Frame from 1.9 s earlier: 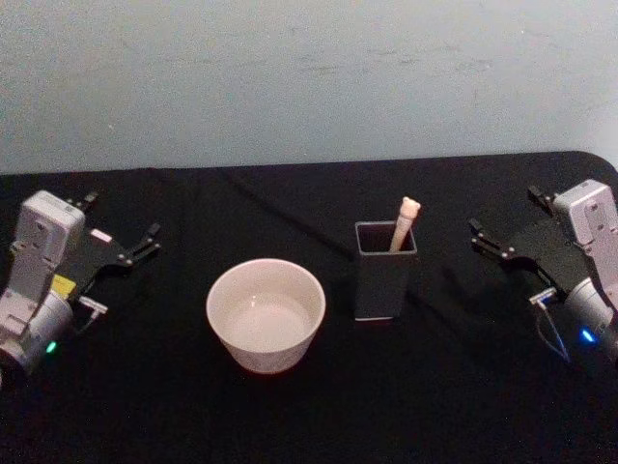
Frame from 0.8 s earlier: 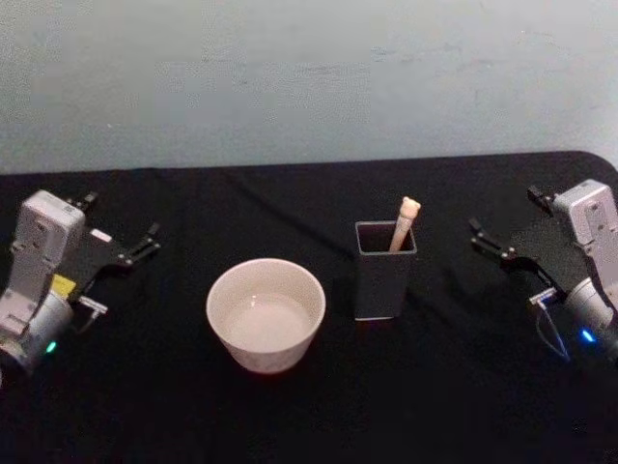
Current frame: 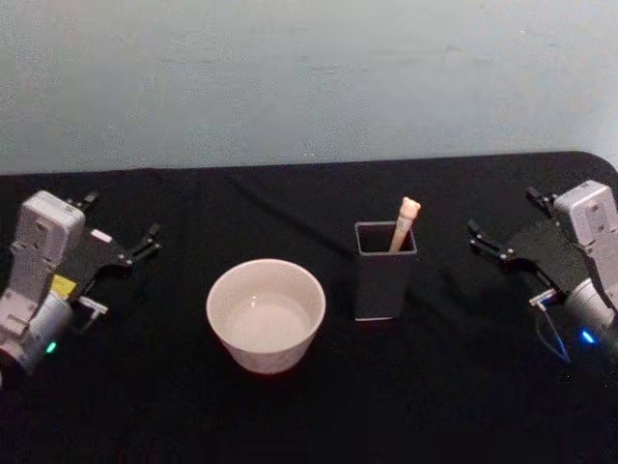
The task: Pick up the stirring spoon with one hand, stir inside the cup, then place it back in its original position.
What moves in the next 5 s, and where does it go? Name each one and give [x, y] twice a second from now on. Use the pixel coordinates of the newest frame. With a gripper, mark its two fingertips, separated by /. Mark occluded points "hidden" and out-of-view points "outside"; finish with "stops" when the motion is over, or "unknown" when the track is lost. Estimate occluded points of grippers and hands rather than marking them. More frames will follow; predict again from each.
metal spoon with cream bear handle: [392, 254] [392, 254] [392, 254] [392, 254] [392, 254] [392, 254] [392, 254] [390, 245] [392, 199] [397, 151] [340, 156]
robot's right gripper: [477, 225]/[532, 194] [447, 229]/[498, 197] [414, 232]/[457, 203] [389, 222]/[430, 197] [380, 221]/[421, 196] [384, 217]/[417, 198] [395, 212]/[409, 204] [395, 210]/[405, 204] [400, 153]/[409, 147] [412, 101]/[422, 94] [353, 108]/[362, 99]

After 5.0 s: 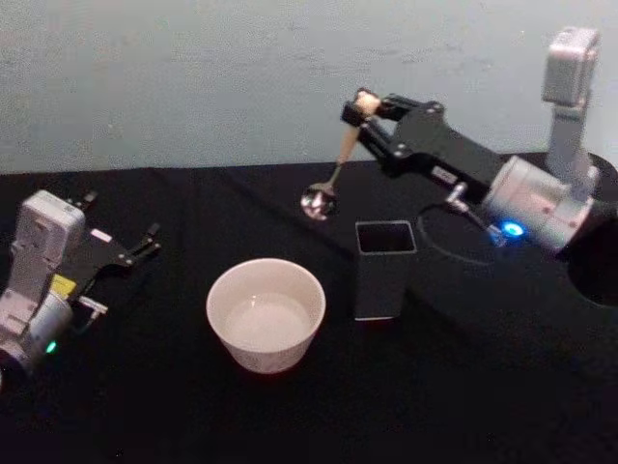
metal spoon with cream bear handle: [340, 156] [284, 202] [269, 235] [260, 261] [258, 271] [266, 269] [282, 268] [282, 289] [246, 298] [251, 268] [267, 260]
robot's right gripper: [353, 108]/[362, 99] [287, 157]/[294, 146] [259, 201]/[266, 189] [248, 231]/[254, 218] [246, 242]/[252, 229] [256, 236]/[263, 223] [272, 234]/[279, 222] [272, 257]/[278, 243] [235, 267]/[240, 252] [239, 236]/[245, 223] [257, 226]/[264, 214]

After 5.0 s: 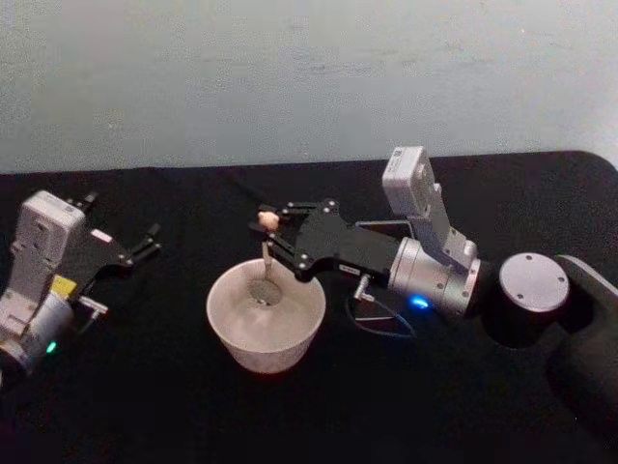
metal spoon with cream bear handle: [267, 260] [282, 275] [283, 297] [255, 297] [260, 273] [272, 266] [286, 270] [295, 292] [262, 305] [261, 294] [268, 278]
robot's right gripper: [257, 226]/[264, 214] [272, 234]/[279, 221] [276, 264]/[282, 251] [241, 270]/[247, 256] [248, 238]/[254, 225] [262, 232]/[269, 220] [277, 237]/[283, 224] [285, 259]/[291, 246] [250, 276]/[255, 262] [231, 248]/[237, 235] [256, 231]/[262, 219]

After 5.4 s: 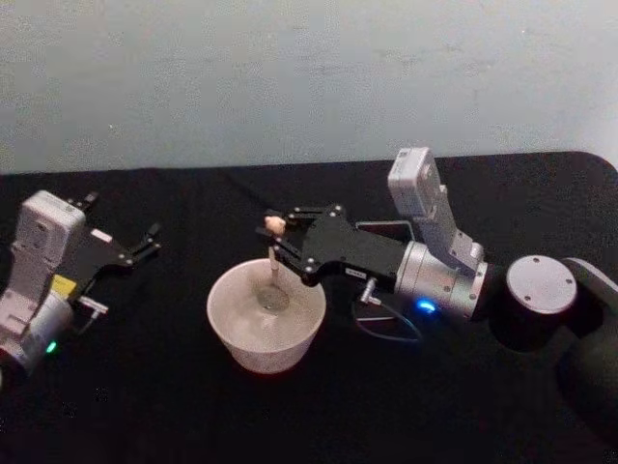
metal spoon with cream bear handle: [273, 265] [283, 280] [266, 301] [250, 296] [264, 276] [274, 254] [278, 228] [313, 194] [362, 161] [377, 175] [386, 201]
robot's right gripper: [263, 231]/[270, 219] [281, 243]/[288, 230] [252, 274]/[258, 261] [230, 256]/[237, 243] [258, 232]/[265, 220] [262, 229]/[269, 217] [265, 203]/[273, 192] [311, 141]/[321, 130] [364, 112]/[375, 101] [385, 129]/[396, 119] [382, 158]/[393, 148]

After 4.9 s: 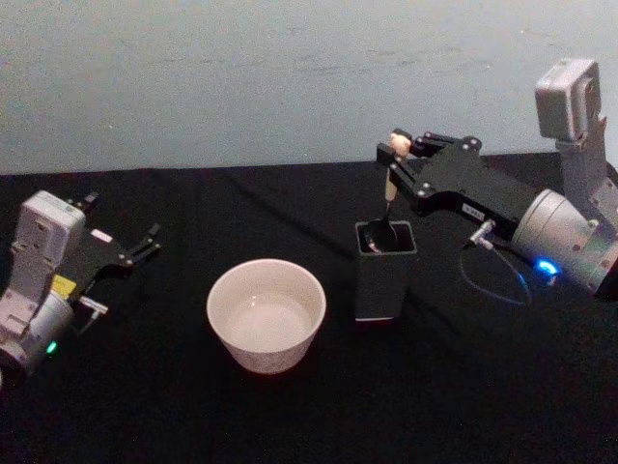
metal spoon with cream bear handle: [388, 195] [384, 218] [385, 236] [386, 245] [387, 250] [387, 254] stops
robot's right gripper: [385, 152]/[396, 142] [380, 178]/[391, 170] [386, 192]/[398, 186] [385, 210]/[397, 204] [385, 218]/[397, 212] [382, 219]/[398, 211] [369, 225]/[408, 204] [365, 216]/[415, 188] [420, 130]/[479, 103] [441, 186]/[496, 161] [430, 230]/[482, 204]

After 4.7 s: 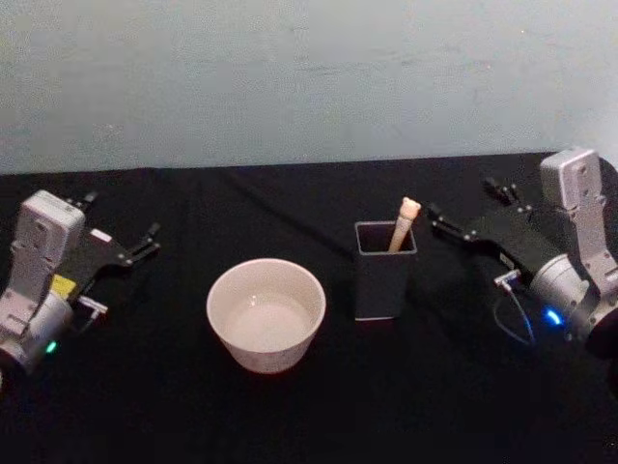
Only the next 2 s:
robot's right gripper: [435, 212]/[489, 186] [430, 232]/[481, 205] stops

